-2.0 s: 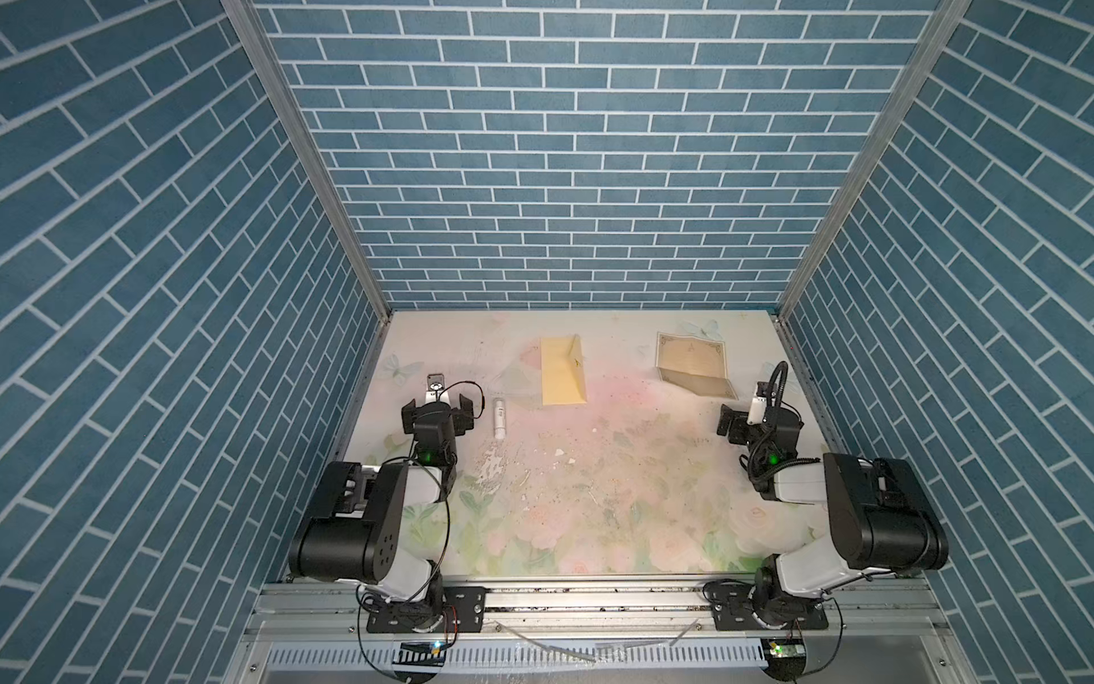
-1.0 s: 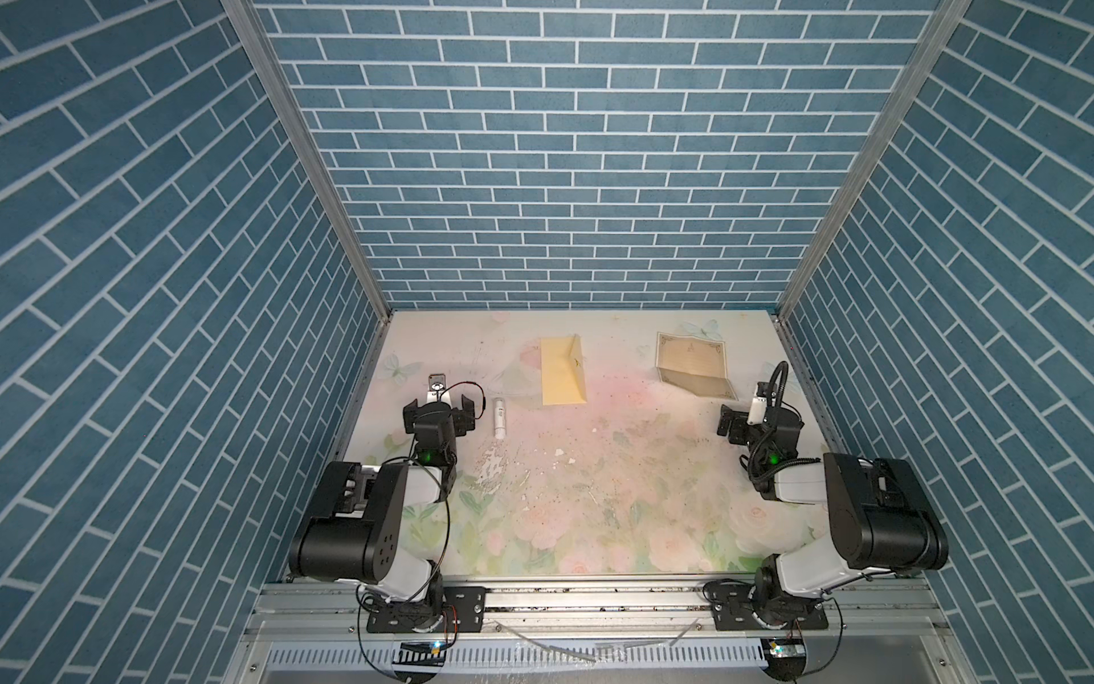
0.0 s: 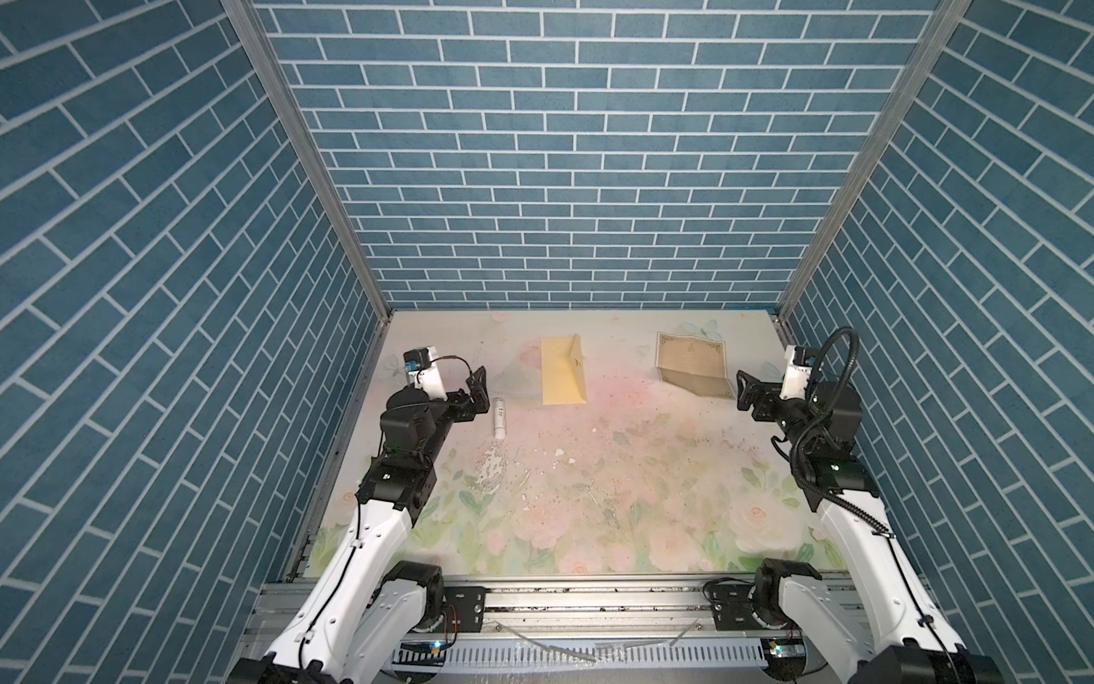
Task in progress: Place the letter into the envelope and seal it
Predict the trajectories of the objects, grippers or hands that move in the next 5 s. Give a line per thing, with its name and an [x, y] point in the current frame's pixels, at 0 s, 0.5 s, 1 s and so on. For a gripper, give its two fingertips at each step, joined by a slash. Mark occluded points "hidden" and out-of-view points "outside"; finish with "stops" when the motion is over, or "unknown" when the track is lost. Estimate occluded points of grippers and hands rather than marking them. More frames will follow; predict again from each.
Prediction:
cream folded letter: [692, 364] [692, 364] [692, 364] [692, 364] [685, 358] [672, 348] [661, 350] [656, 398] [655, 422] [640, 433] [631, 437]
robot's left gripper: [440, 374]/[484, 370] [473, 396]/[514, 402] [471, 413]/[511, 419] [473, 416]/[512, 417] [475, 414]/[513, 414] [480, 409]/[517, 411] [510, 398]/[545, 414] [551, 377]/[579, 421] [590, 393]/[601, 446] [597, 409]/[598, 451] [597, 423]/[597, 443]
robot's right gripper: [740, 373]/[782, 375] [668, 402]/[701, 376] [675, 407]/[691, 377] [677, 395]/[684, 376] [679, 385]/[680, 383] [684, 372]/[684, 372] [674, 374]/[675, 373] [666, 402]/[667, 401] [666, 417]/[667, 416] [660, 429]/[660, 428] [654, 435]/[654, 434]

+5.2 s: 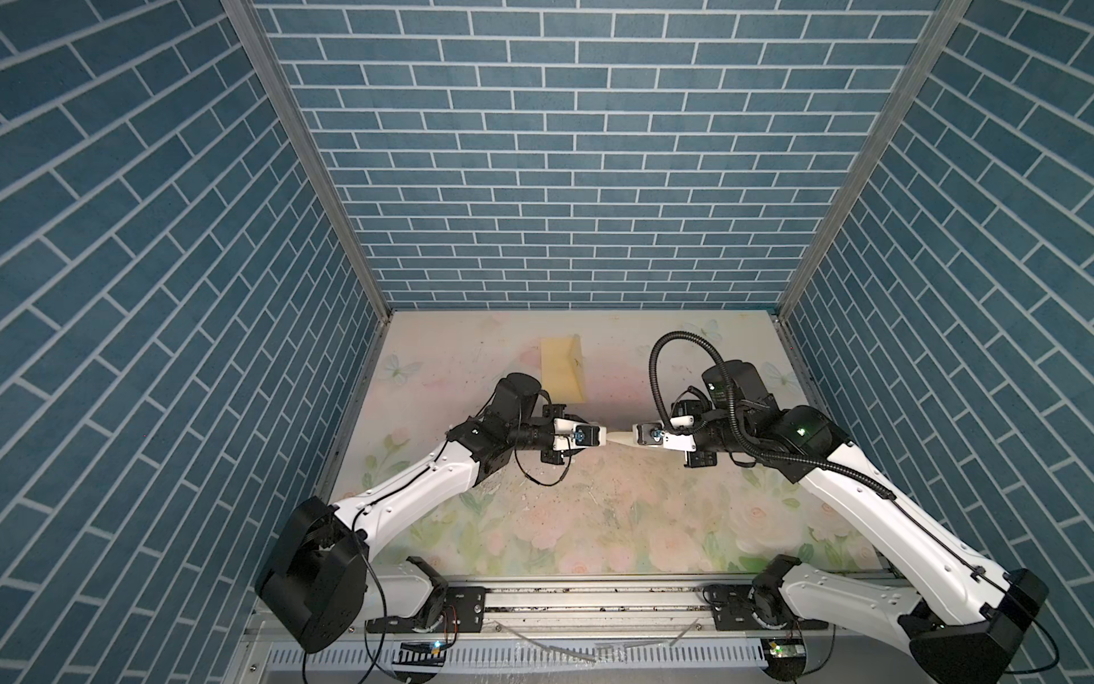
cream folded letter: [629, 438] [628, 435] [642, 425] [634, 406] [619, 409] [610, 418] [610, 427] [617, 439] [622, 445] stops
robot's right gripper: [654, 435]/[654, 434] [652, 428]/[652, 427] [653, 418]/[662, 378] [651, 433]/[665, 389] [623, 449]/[628, 410] [612, 444]/[614, 419] [614, 438]/[615, 423] [616, 433]/[616, 432] stops

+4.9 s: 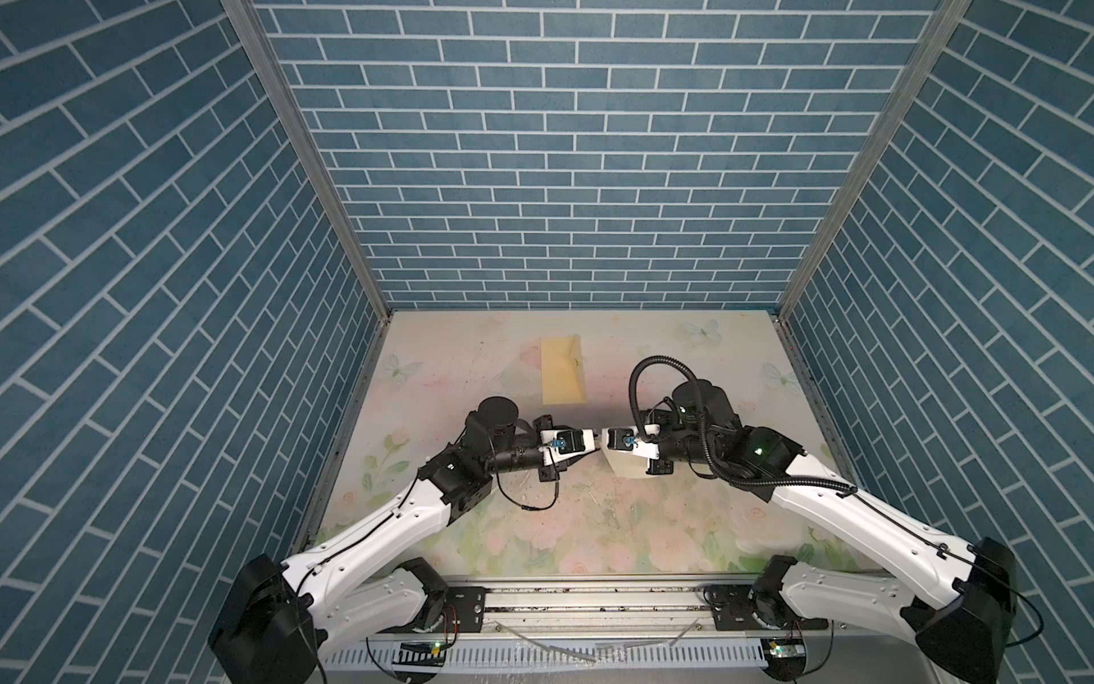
cream folded letter: [622, 446] [624, 451] [617, 437] [617, 435] [619, 433] stops
robot's left gripper: [598, 437]/[599, 448] [600, 439]/[600, 439] [594, 418]/[594, 419] [595, 420]/[595, 421] [595, 420]/[595, 421] [594, 419]/[595, 420] [592, 415]/[592, 416] [591, 415]/[592, 415] [591, 415]/[592, 415] [591, 415]/[596, 429] [580, 396]/[593, 428]
robot's right gripper: [613, 440]/[613, 439] [612, 444]/[613, 435] [621, 436]/[636, 404] [622, 428]/[636, 406] [637, 415]/[642, 409] [636, 416]/[638, 414] [641, 420]/[645, 415] stops

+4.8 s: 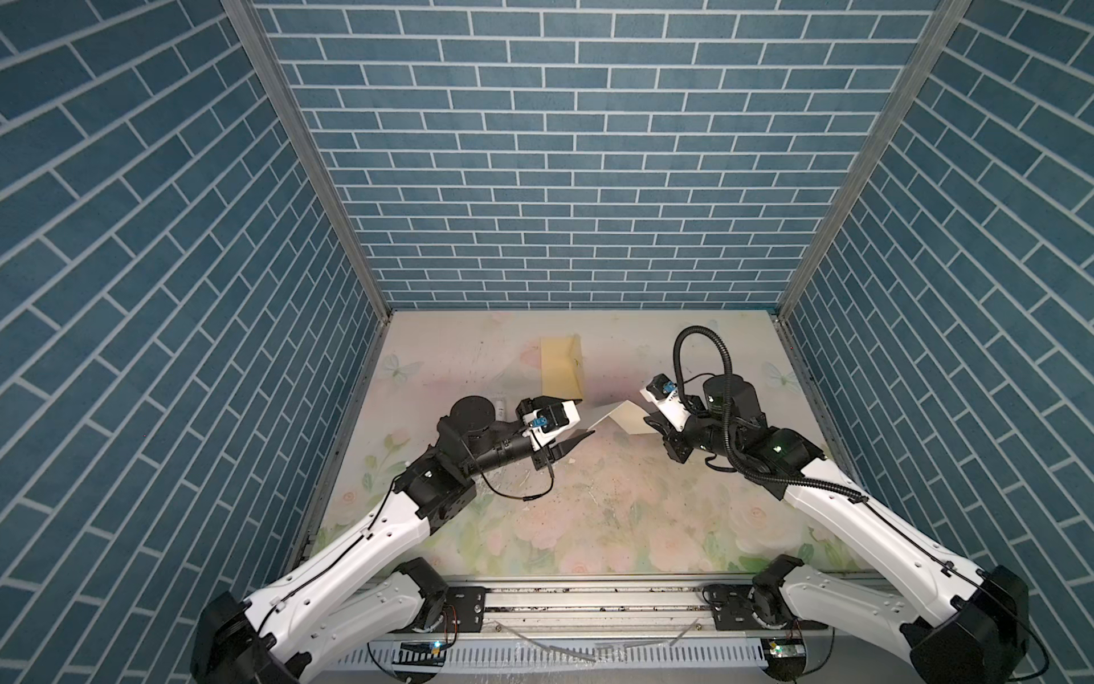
cream folded letter: [621, 417] [610, 438] [602, 457] [607, 474] [605, 469] [609, 463] stops
robot's left gripper: [583, 402]/[594, 431] [591, 402]/[601, 431] [604, 416]/[609, 443] [608, 420]/[612, 445] [608, 423]/[611, 449] [610, 432]/[612, 454] [612, 438]/[613, 448] stops
robot's right gripper: [646, 419]/[646, 418] [642, 429]/[642, 428] [632, 440]/[632, 439] [625, 448]/[625, 447] [627, 444]/[627, 443] [626, 444]/[626, 443] [627, 448]/[627, 448] [628, 449]/[628, 448] [644, 456]/[650, 432] [626, 462]/[630, 429] [615, 453]/[616, 445]

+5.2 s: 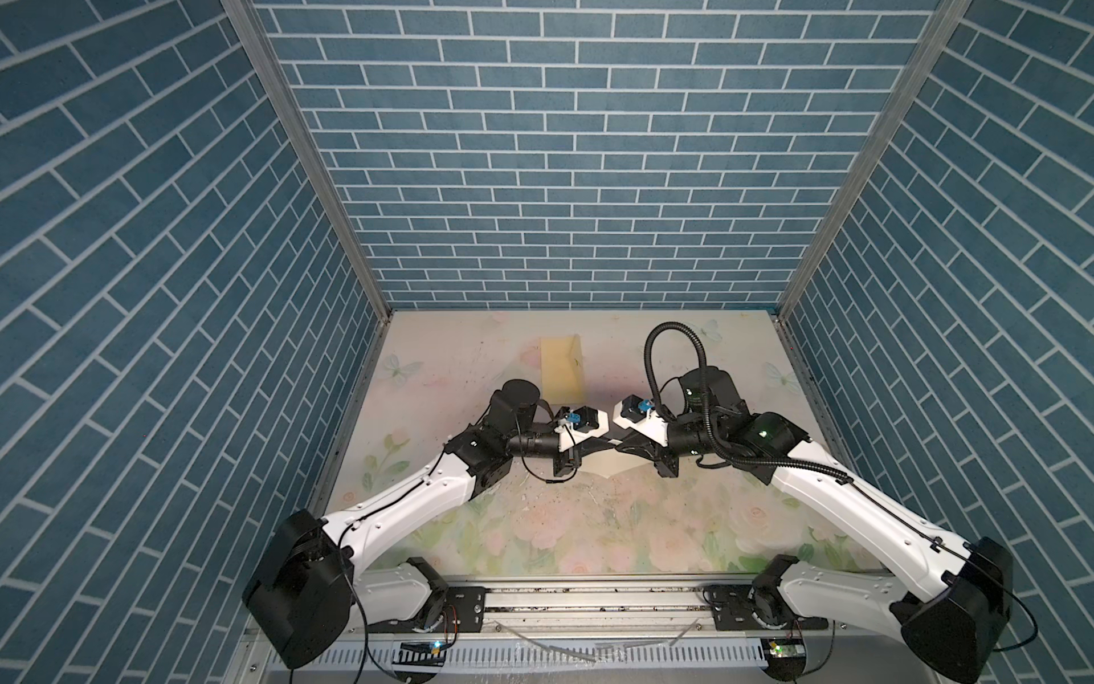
cream folded letter: [610, 460] [612, 458] [619, 451] [623, 449] stops
robot's right gripper: [616, 449]/[616, 448] [620, 445]/[620, 444] [624, 442]/[624, 441] [627, 440]/[627, 439] [632, 438]/[632, 437] stops

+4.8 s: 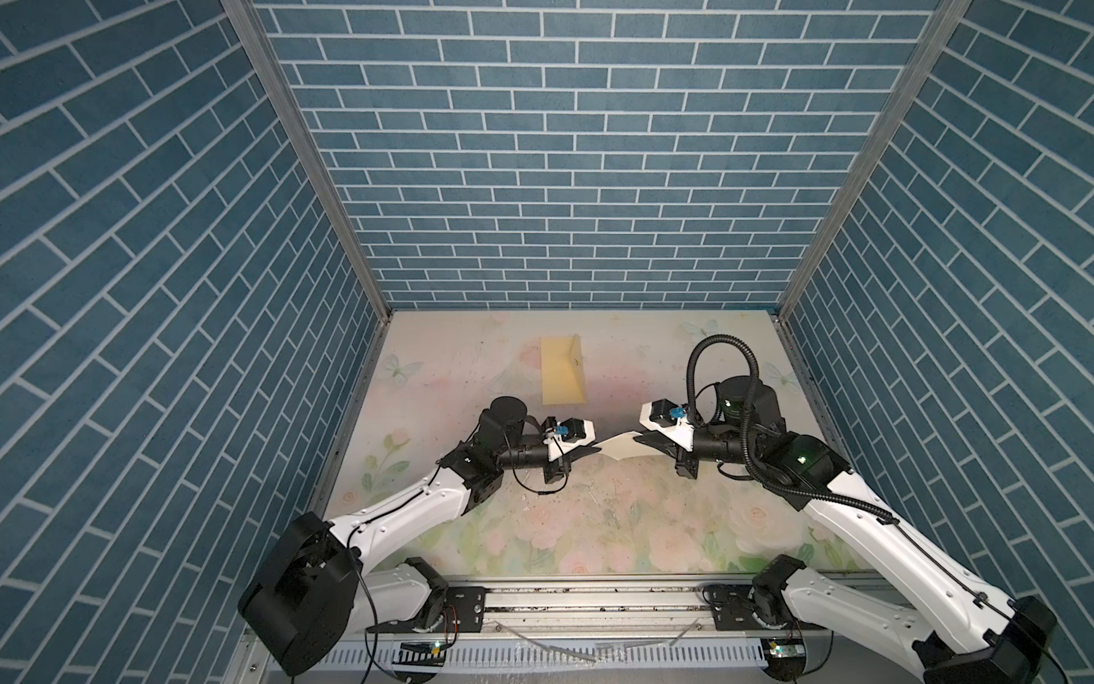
cream folded letter: [629, 445] [627, 447] [622, 450] [612, 441] [541, 402] [499, 393] [491, 395] [492, 394] [495, 393] [500, 392] [532, 397]
yellow envelope: [562, 369] [562, 369] [562, 369] [562, 369] [562, 369] [562, 369] [562, 369] [563, 370] [565, 372] [567, 374] [580, 398]
robot's left gripper: [600, 446]/[600, 449] [599, 440]/[602, 454] [606, 436]/[608, 449] [607, 437]/[607, 438] [530, 381]/[531, 381] [486, 385]/[487, 385] [480, 387]/[481, 387] [481, 387]/[481, 386] [483, 384]/[483, 384] [486, 383]/[487, 383] [505, 384]/[506, 384]
robot's right gripper: [635, 437]/[636, 437] [635, 438]/[635, 437] [624, 443]/[624, 442] [619, 438]/[621, 430] [616, 392]/[639, 370] [586, 355]/[617, 344] [564, 355]/[593, 348] [562, 367]/[584, 361] [576, 367]/[580, 365] [582, 368]/[582, 368] [598, 380]/[599, 380]

